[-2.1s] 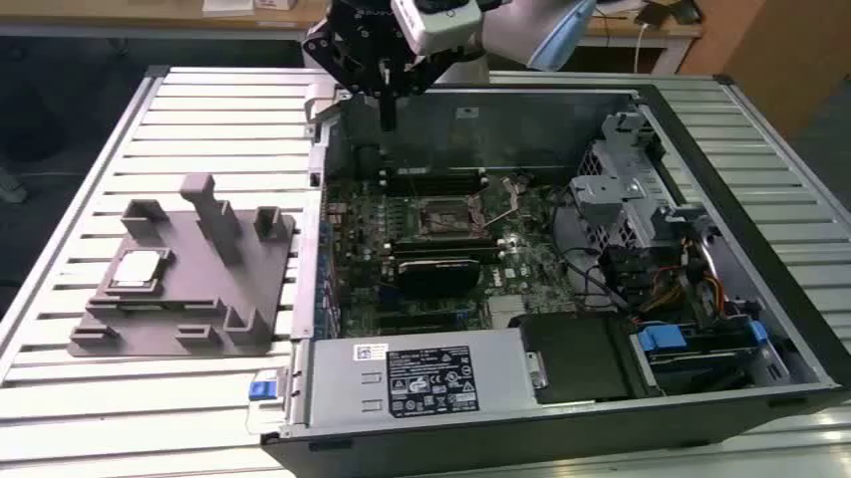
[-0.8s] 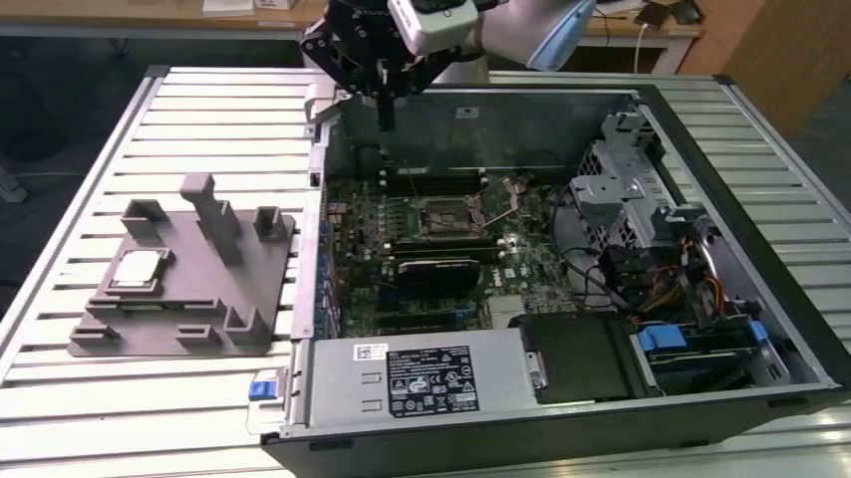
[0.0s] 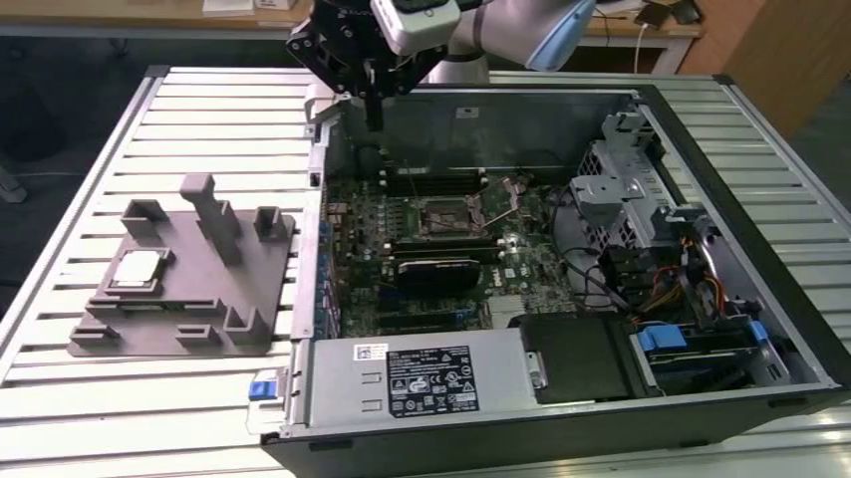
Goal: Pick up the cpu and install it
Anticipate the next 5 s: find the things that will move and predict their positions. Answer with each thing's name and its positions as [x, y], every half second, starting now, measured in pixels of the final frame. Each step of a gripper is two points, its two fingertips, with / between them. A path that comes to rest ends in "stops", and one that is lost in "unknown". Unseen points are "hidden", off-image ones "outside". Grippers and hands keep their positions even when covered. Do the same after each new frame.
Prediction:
gripper: [378, 135]/[378, 135] [370, 135]/[369, 135] [359, 136]/[359, 136] [349, 136]/[349, 136] [339, 137]/[338, 137] [328, 138]/[327, 138] [317, 139]/[316, 139] [306, 140]/[306, 140] [295, 141]/[295, 141] [283, 143]/[283, 143] [270, 146]/[270, 146]

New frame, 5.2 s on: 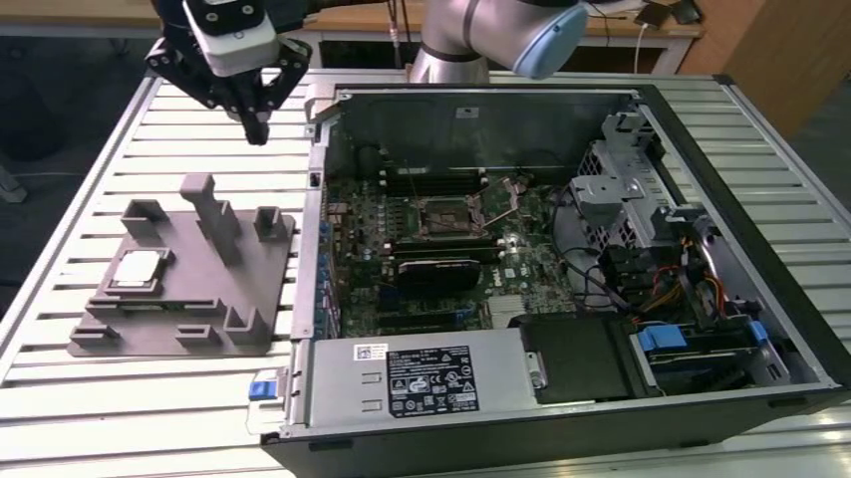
gripper: [265, 147]/[265, 147] [251, 151]/[251, 151] [236, 155]/[235, 155] [221, 158]/[220, 158] [207, 162]/[206, 162] [192, 165]/[191, 165] [178, 169]/[177, 169] [164, 174]/[163, 174] [153, 178]/[152, 178] [144, 183]/[143, 183] [139, 188]/[139, 188]

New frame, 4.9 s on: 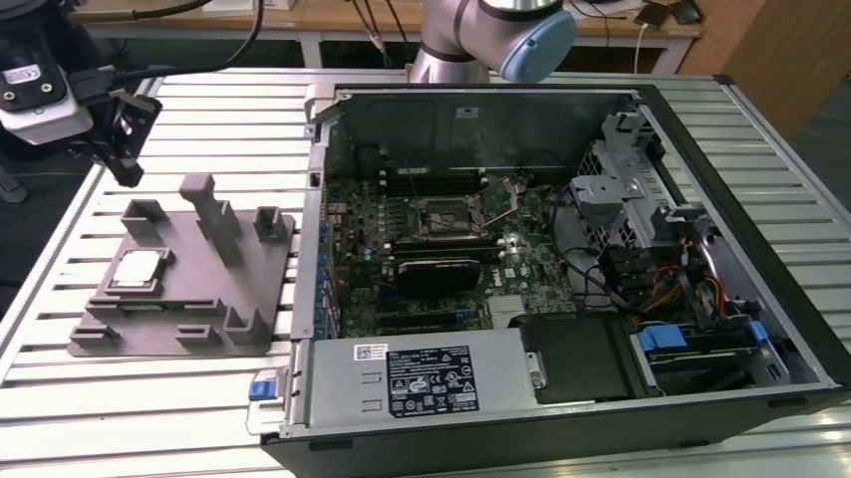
gripper: [140, 187]/[139, 187] [137, 191]/[137, 191] [136, 191]/[136, 191] [136, 192]/[136, 192] [136, 194]/[136, 194] [135, 199]/[135, 199] [134, 203]/[134, 203] [133, 208]/[133, 208] [131, 213]/[130, 213] [128, 218]/[127, 218] [124, 224]/[123, 224]

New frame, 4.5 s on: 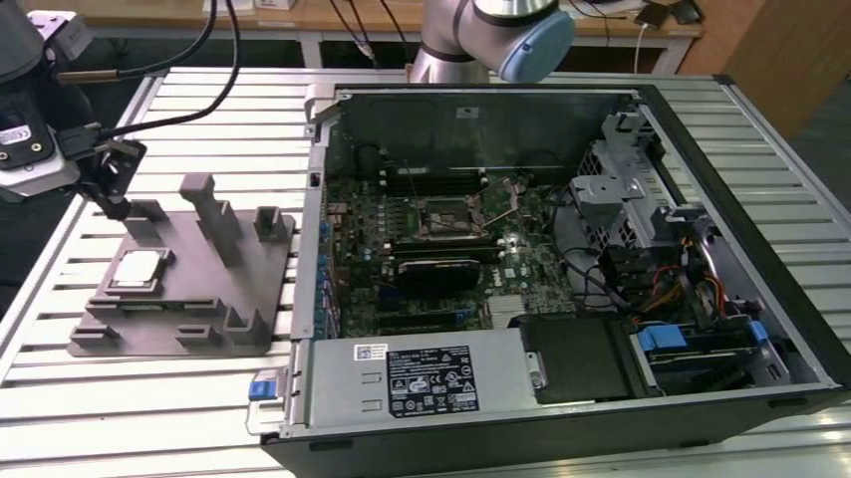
gripper: [128, 218]/[127, 218] [124, 224]/[123, 224] [123, 231]/[122, 231] [124, 239]/[124, 239] [127, 247]/[126, 247] [129, 254]/[129, 254] [133, 259]/[132, 259] [136, 263]/[135, 263] stops

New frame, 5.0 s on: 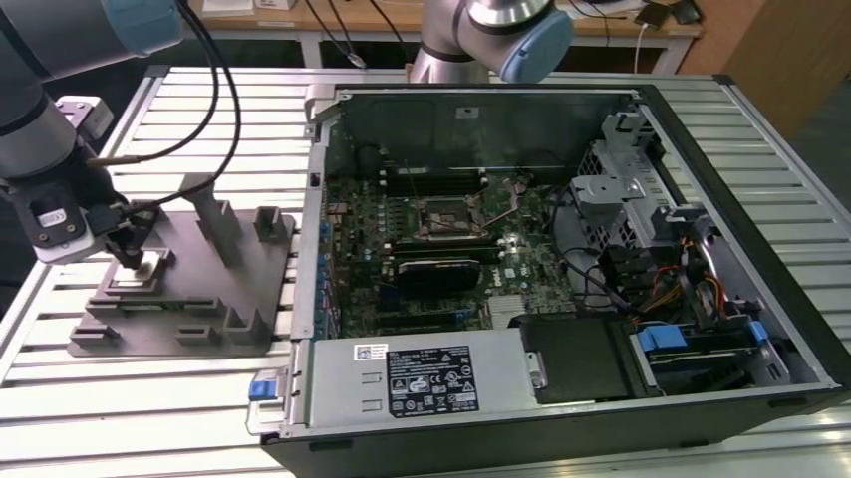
gripper: [140, 266]/[140, 266] [140, 267]/[140, 267] [140, 267]/[139, 267] [146, 267]/[134, 267] [154, 267]/[124, 266] [159, 266]/[118, 265] [161, 267]/[116, 267] [163, 270]/[117, 270] stops

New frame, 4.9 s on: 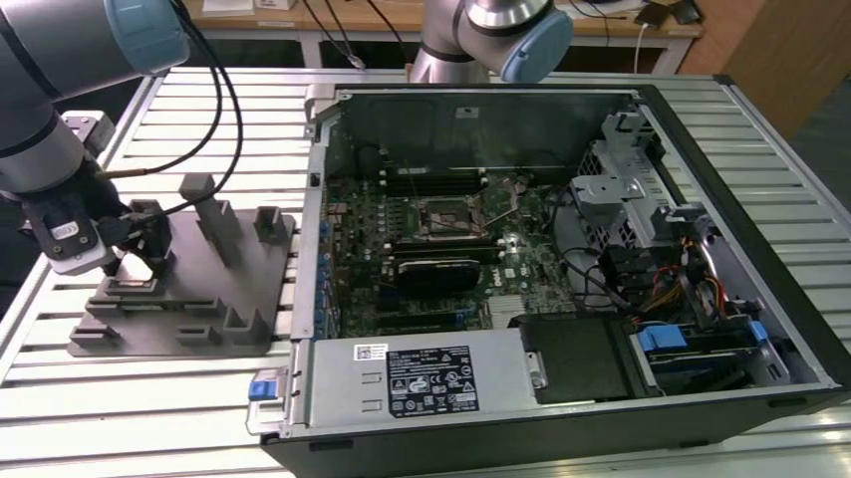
silver square CPU: [137, 267] [137, 267] [137, 267] [137, 267] [137, 267] [137, 267] [133, 263] [128, 257] [121, 249] [114, 241] [108, 234]
gripper: [164, 272]/[120, 273] [161, 273]/[124, 273] [161, 273]/[124, 273] [160, 272]/[123, 272] [160, 271]/[123, 272] [160, 271]/[123, 272] [157, 268]/[120, 269] [153, 263]/[116, 263] [149, 257]/[110, 257] [143, 250]/[104, 250] [138, 243]/[98, 243]

